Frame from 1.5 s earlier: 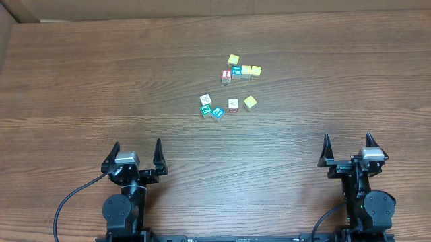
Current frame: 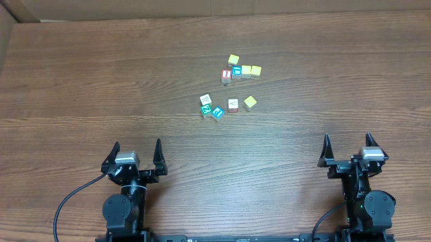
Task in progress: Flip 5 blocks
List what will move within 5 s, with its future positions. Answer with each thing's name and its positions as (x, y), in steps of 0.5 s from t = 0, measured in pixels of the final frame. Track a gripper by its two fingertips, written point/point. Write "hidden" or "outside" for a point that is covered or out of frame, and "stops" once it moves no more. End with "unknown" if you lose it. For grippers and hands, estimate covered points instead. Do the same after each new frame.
robot's right gripper: (327, 136)/(366, 135) (327, 136)/(366, 135) (327, 136)/(366, 135) (327, 136)/(366, 135) (327, 136)/(366, 135) (327, 136)/(366, 135) (327, 136)/(366, 135) (327, 136)/(366, 135) (327, 136)/(366, 135) (319, 138)/(357, 133) (319, 138)/(356, 133)

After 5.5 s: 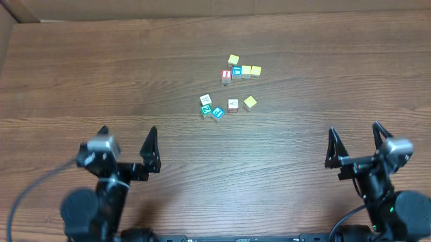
yellow block: (251, 103) (251, 103) hidden hidden hidden hidden hidden (260, 124) (256, 131) (249, 142) (248, 144)
robot's left gripper: (110, 128)/(151, 129) (129, 105)/(165, 103) (150, 107)/(150, 107) (128, 117)/(160, 106) stops
robot's right gripper: (332, 129)/(373, 124) (315, 98)/(350, 99) (279, 100)/(298, 102) (244, 108)/(269, 103) (247, 103)/(261, 98) (245, 104)/(256, 100) (246, 105)/(255, 101) (255, 109)/(263, 107) (254, 130)/(262, 131) (246, 141)/(254, 141) (240, 144)/(256, 144)

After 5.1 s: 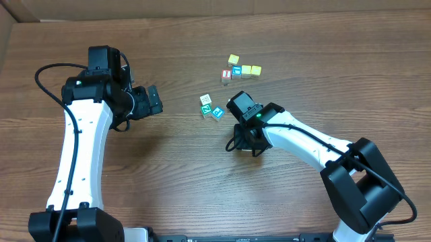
white and red block: (233, 106) (233, 106) (233, 106) hidden hidden hidden hidden hidden hidden (239, 132) hidden
robot's right gripper: (242, 143)/(253, 143) (241, 143)/(255, 143) (222, 119)/(253, 118) (223, 96)/(243, 96) (224, 99)/(242, 100) (228, 103)/(241, 103) (229, 102)/(241, 102) (232, 103)/(240, 103) (235, 109)/(244, 108) (230, 135)/(239, 134) (228, 139)/(237, 138)

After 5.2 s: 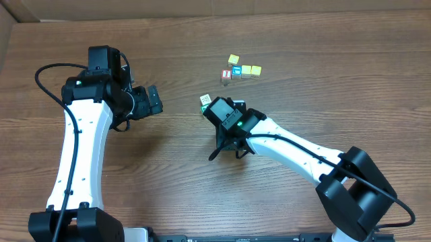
robot's right gripper: (228, 140)/(237, 139) (229, 140)/(239, 140) (219, 132)/(235, 132) (227, 132)/(234, 132) (227, 134)/(228, 134) (220, 150)/(220, 150) (226, 150)/(226, 150) (228, 145)/(228, 145) (223, 147)/(224, 147) (229, 146)/(229, 146) (231, 142)/(231, 142)

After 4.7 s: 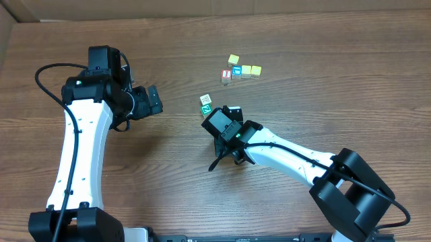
robot's right gripper: (230, 144)/(230, 144) (232, 142)/(232, 142) (228, 141)/(235, 141) (215, 106)/(227, 105) (205, 111)/(221, 104) (210, 117)/(223, 111) (214, 118)/(222, 114) (220, 121)/(228, 119) (223, 137)/(231, 137) stops

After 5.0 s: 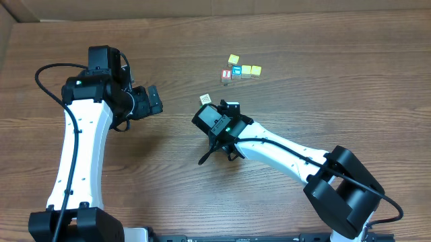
robot's right gripper: (222, 139)/(234, 139) (213, 130)/(223, 130) (219, 134)/(220, 133) (221, 134)/(224, 134) (216, 144)/(216, 144) (218, 147)/(218, 147) (222, 144)/(222, 144) (222, 141)/(222, 141) (221, 142)/(221, 142) (225, 139)/(225, 139) (226, 140)/(226, 140)

